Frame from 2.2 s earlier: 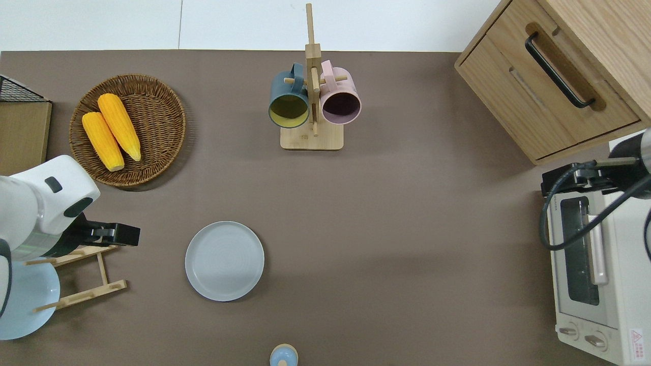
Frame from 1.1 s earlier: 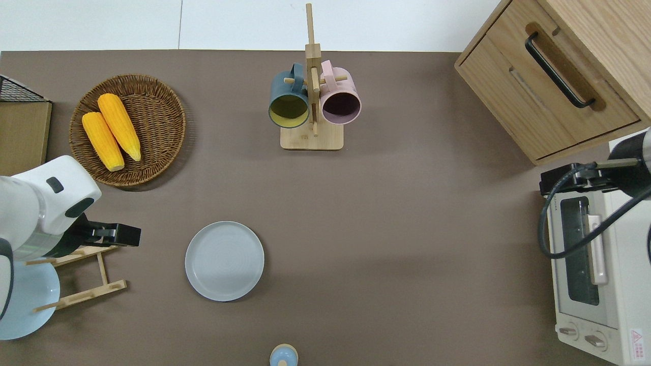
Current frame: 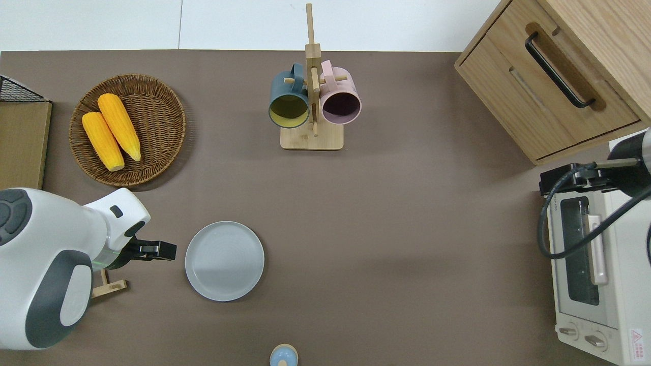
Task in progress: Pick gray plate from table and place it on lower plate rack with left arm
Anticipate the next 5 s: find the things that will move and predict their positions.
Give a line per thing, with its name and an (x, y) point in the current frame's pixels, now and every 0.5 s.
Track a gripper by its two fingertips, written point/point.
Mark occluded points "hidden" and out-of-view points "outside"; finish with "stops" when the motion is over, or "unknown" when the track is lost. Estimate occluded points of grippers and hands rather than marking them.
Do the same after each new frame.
gray plate: (225, 261) (225, 261) (225, 261) (225, 261) (225, 261) (227, 260) (228, 260) (229, 259) (229, 259) (224, 262) (203, 263)
robot's left gripper: (170, 255)/(126, 255) (187, 264)/(148, 263) (201, 267)/(164, 267) (213, 263)/(177, 263) (214, 262)/(180, 262) (203, 261)/(193, 261) (197, 261)/(195, 261) (197, 260)/(195, 261) (197, 259)/(195, 259) (186, 264)/(186, 264) (169, 272)/(168, 272)

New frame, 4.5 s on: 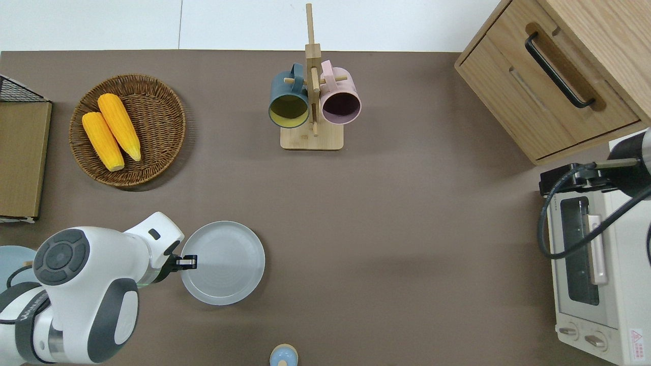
gray plate: (223, 262) (202, 263) (179, 265) (142, 276) (101, 285) (77, 284) (54, 283) (49, 281) (50, 279) (52, 277) (58, 273)
robot's left gripper: (186, 265)/(185, 265) (167, 272)/(166, 272) (136, 270)/(135, 270) (94, 285)/(93, 285) (49, 296)/(48, 296) (17, 295)/(16, 295) outside outside outside outside (10, 293)/(9, 294)

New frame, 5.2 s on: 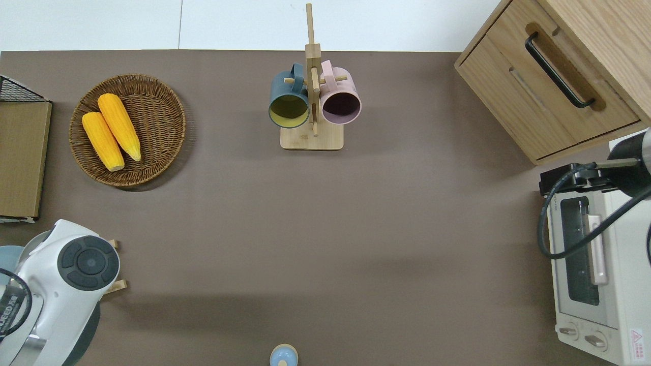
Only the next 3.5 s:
gray plate: (61, 271) (68, 268) (71, 270) (73, 270) (73, 271) (76, 276) stops
robot's left gripper: (19, 292)/(18, 292) (28, 288)/(27, 289) (32, 287)/(28, 288) (55, 279)/(11, 295) (62, 277)/(7, 296) (81, 266)/(26, 286) (112, 253)/(54, 269) (140, 260)/(87, 261)

